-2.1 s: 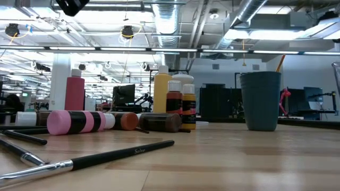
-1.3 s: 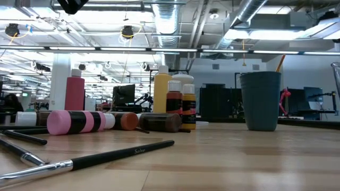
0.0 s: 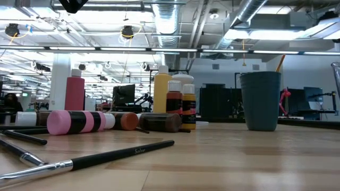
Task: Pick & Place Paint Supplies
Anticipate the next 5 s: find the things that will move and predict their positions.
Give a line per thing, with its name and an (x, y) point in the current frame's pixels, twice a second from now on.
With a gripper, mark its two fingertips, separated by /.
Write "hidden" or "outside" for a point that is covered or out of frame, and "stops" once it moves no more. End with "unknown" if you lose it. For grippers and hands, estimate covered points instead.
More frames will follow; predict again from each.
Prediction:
robot's right gripper: outside outside outside outside/(268, 3) outside (204, 10)/(215, 8) (169, 21)/(178, 17) (130, 22)/(136, 26) outside (201, 4)/(202, 17) (190, 60)/(193, 63)

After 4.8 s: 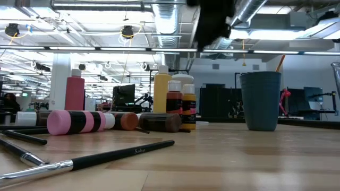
small yellow paint bottle with black label: (189, 107) (189, 107) (189, 107) (189, 107) (189, 107) (189, 107) (189, 107) (189, 107) (189, 107) (192, 106) (207, 91)
robot's right gripper: (196, 48)/(198, 53) (191, 71)/(195, 75) (182, 74)/(188, 78) (184, 82)/(190, 86) (185, 92)/(191, 94) (179, 90)/(185, 93) (181, 91)/(188, 94) (183, 98)/(189, 100) (183, 100)/(190, 102) (186, 101)/(189, 101) (195, 87)/(198, 89)

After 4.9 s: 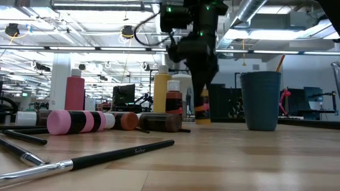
small yellow paint bottle with black label: (201, 102) (231, 48) (255, 4) hidden hidden hidden hidden hidden hidden hidden hidden
robot's right gripper: (196, 95)/(198, 96) (212, 44)/(214, 48) outside outside outside outside outside outside outside stops

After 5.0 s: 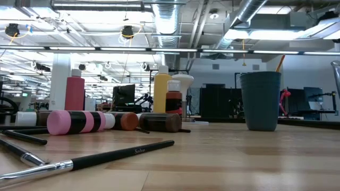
robot's right gripper: outside outside outside outside outside outside/(240, 10) (176, 16)/(179, 26) (180, 59)/(181, 66) (179, 63)/(176, 68) (169, 66)/(170, 70) (167, 90)/(168, 91)

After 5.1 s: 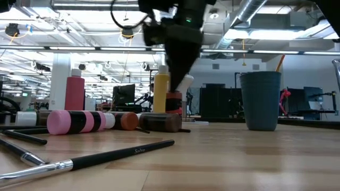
small red-orange paint bottle: (174, 106) (171, 106) (170, 106) (171, 106) (186, 67) hidden hidden hidden hidden hidden hidden
robot's right gripper: (168, 94)/(169, 94) (171, 102)/(171, 101) (167, 102)/(168, 101) (169, 101)/(169, 101) (183, 78)/(183, 78) outside outside outside outside outside outside

